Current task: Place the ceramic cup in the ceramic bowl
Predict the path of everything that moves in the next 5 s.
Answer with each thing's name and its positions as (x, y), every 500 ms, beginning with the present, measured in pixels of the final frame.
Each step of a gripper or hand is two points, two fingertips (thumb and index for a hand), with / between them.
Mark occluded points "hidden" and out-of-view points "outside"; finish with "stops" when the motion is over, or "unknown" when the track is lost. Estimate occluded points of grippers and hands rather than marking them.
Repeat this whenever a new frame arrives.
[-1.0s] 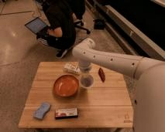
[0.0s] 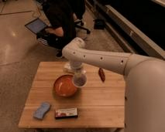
white ceramic cup: (79, 80) (80, 80) (82, 80) (76, 79) (75, 76) (74, 77) (74, 78) (73, 79) (71, 79) (70, 81) (69, 81)
black laptop: (39, 29) (39, 29) (39, 29) (39, 29) (39, 29) (36, 26) (33, 23) (29, 21) (28, 1) hidden hidden
robot gripper: (78, 77)/(77, 75) (78, 78)/(77, 76) (80, 77)/(79, 75) (75, 77)/(73, 74) (74, 73)/(73, 71) (73, 74)/(72, 72) (72, 76)/(71, 73) (71, 77)/(70, 75) (70, 77)/(68, 74) (68, 78)/(67, 76) (67, 79)/(66, 77)
human hand: (47, 29)/(45, 30) (48, 30)/(47, 31) (48, 30)/(47, 31) (49, 30)/(47, 31) (48, 30)/(46, 32) (46, 28)/(44, 29) (44, 25)/(43, 27) (42, 22)/(41, 25) (41, 1)/(40, 3) outside outside

